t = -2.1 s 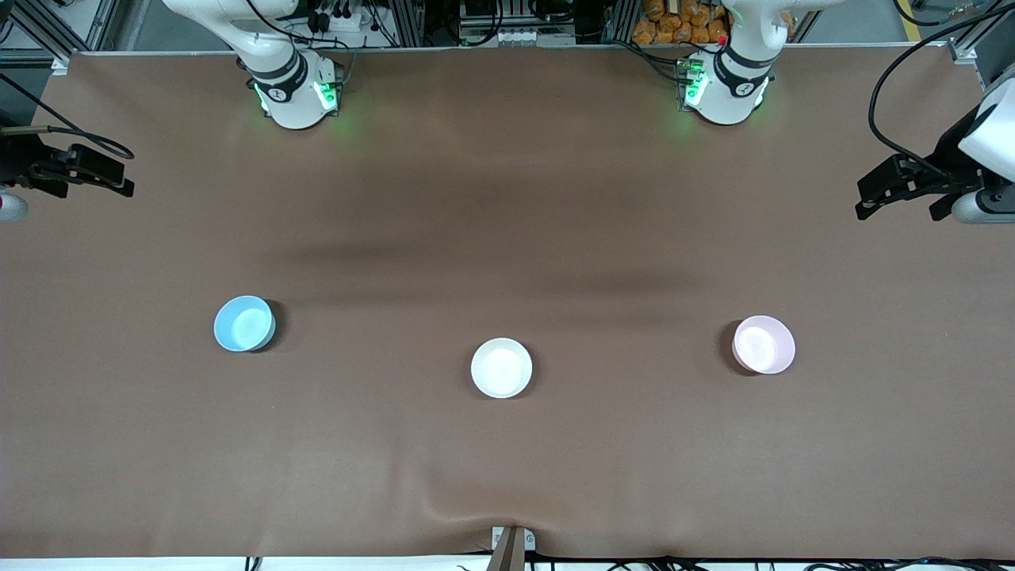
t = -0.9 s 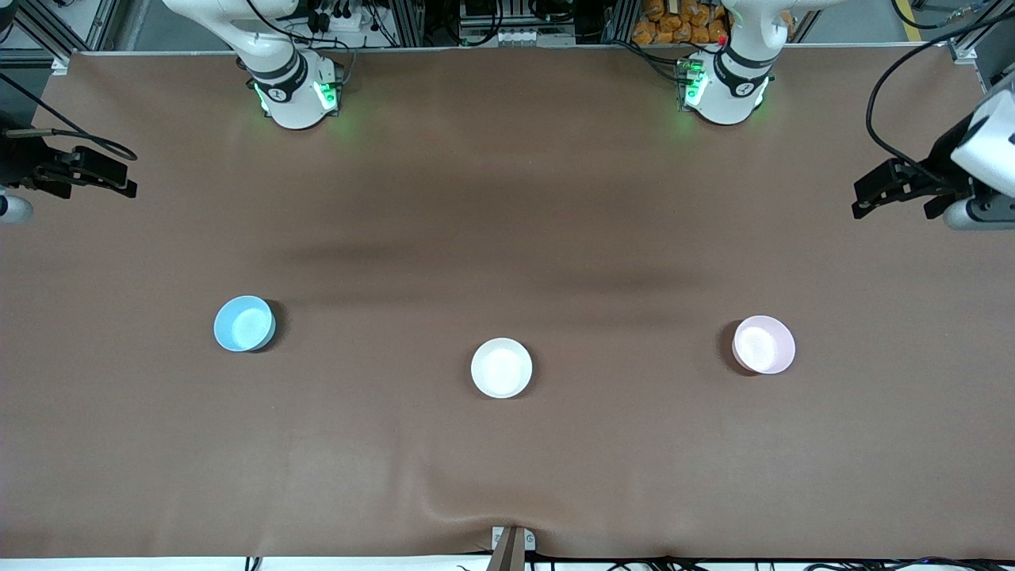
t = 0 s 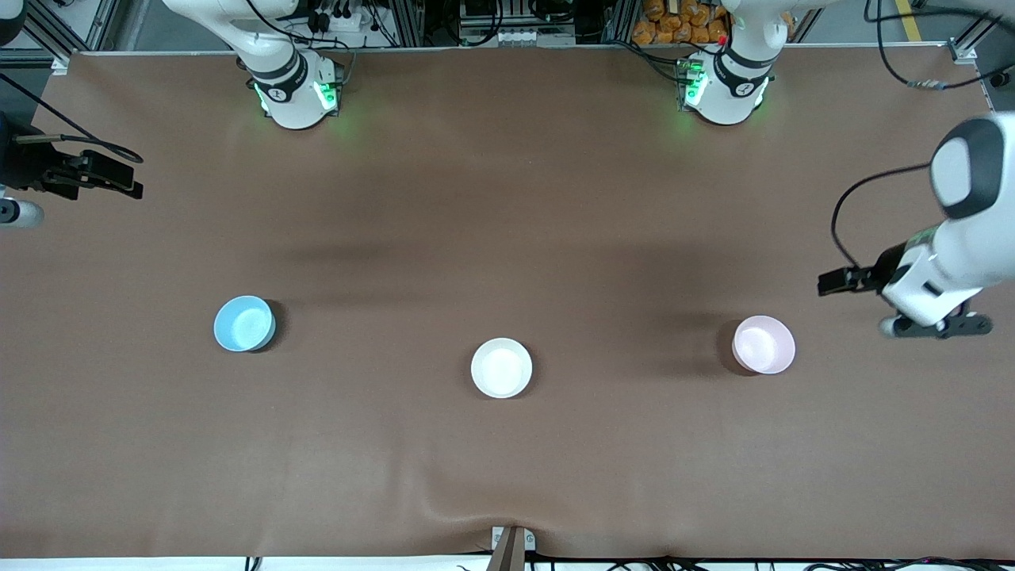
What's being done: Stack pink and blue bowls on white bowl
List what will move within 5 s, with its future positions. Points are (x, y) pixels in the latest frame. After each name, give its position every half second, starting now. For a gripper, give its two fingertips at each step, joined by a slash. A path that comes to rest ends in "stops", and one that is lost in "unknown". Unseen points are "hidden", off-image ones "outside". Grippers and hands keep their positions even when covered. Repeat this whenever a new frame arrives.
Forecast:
pink bowl: (764, 344) (764, 344) (764, 344) (764, 344) (764, 344) (760, 347) (714, 352) (616, 340) (532, 338) (518, 358) (506, 361)
robot's left gripper: (821, 292)/(873, 290) (794, 323)/(842, 322) (781, 338)/(822, 340) (783, 345)/(800, 345) (784, 346)/(793, 347) (787, 351)/(788, 351) (741, 352)/(742, 352) (633, 330)/(634, 329) (557, 332)/(558, 332) (548, 355)/(549, 354) (530, 352)/(531, 352)
robot's right gripper: (80, 194)/(139, 192) (83, 195)/(141, 194) (83, 195)/(142, 194) (84, 198)/(143, 196) (85, 199)/(144, 197) (86, 199)/(144, 198) (86, 198)/(145, 197) (89, 198)/(147, 197) (89, 197)/(146, 197) (95, 201)/(151, 201) (132, 271)/(180, 274)

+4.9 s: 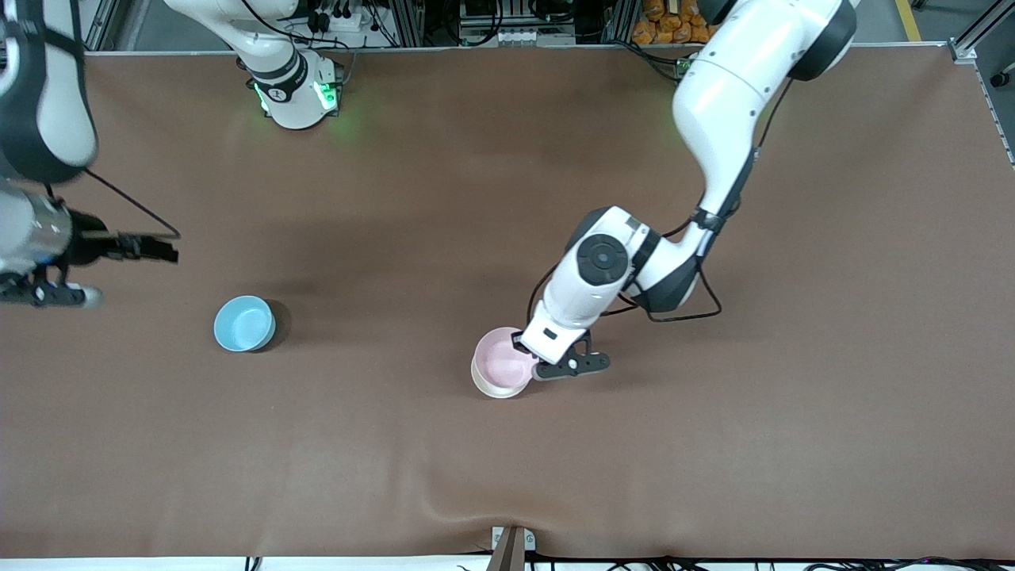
blue bowl: (244, 324) (244, 324) (244, 324) (244, 324) (244, 324) (240, 320) (239, 307) (258, 295) (301, 296) (360, 301) (423, 319)
robot's left gripper: (533, 354)/(535, 354) (534, 357)/(535, 357) (530, 363)/(531, 363) (528, 364)/(529, 364) (527, 365)/(528, 365) (521, 365)/(530, 363) (506, 368)/(544, 362) (550, 365)/(596, 353) (651, 343)/(704, 330) (715, 291)/(774, 283) (768, 262)/(828, 257)
robot's right gripper: (123, 253)/(173, 255) (144, 304)/(189, 308) (179, 317)/(219, 321) (198, 317)/(235, 320) (215, 320)/(228, 321) (216, 322)/(217, 323) (205, 303)/(206, 303) (227, 291)/(229, 291) (270, 289)/(272, 289) (340, 285)/(342, 286) (405, 305)/(407, 306)

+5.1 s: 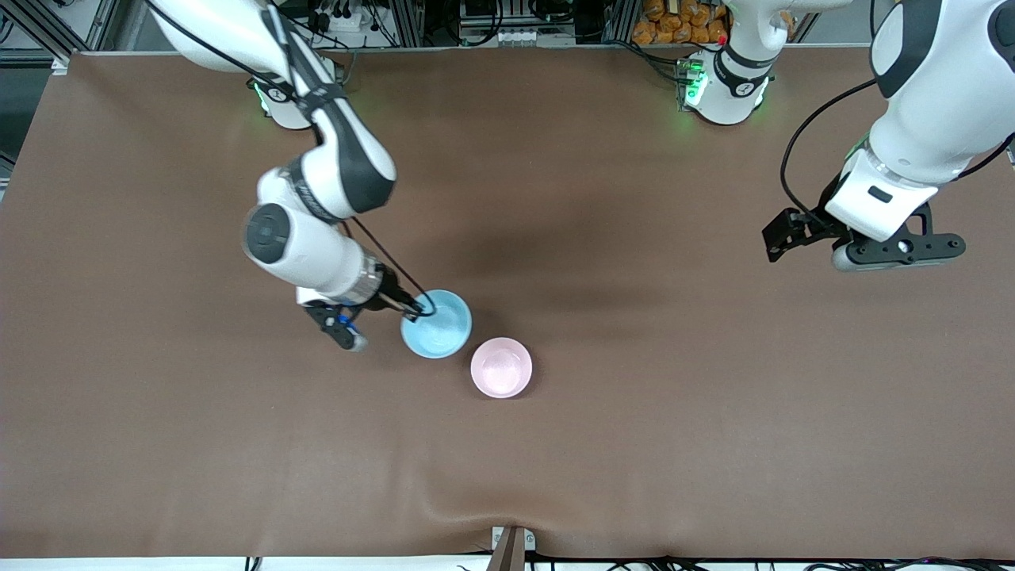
blue bowl: (436, 324) (467, 338) (498, 352) (497, 361) stops
robot's left gripper: (772, 257)/(832, 253) (816, 244)/(877, 242) (815, 224)/(881, 223) (813, 221)/(878, 221) (825, 219)/(891, 218) (838, 213)/(906, 211) (838, 214)/(905, 212) (833, 214)/(900, 212) (831, 209)/(898, 210) (830, 201)/(897, 202) (833, 200)/(902, 200)
robot's right gripper: (420, 308)/(421, 309) (474, 326)/(475, 327) (481, 334)/(482, 335) (477, 344)/(478, 345) (478, 349)/(481, 352) (465, 343)/(485, 364) (377, 324)/(411, 351) (242, 297)/(283, 307) (123, 251)/(176, 246) (65, 192)/(125, 189) (54, 187)/(117, 188)

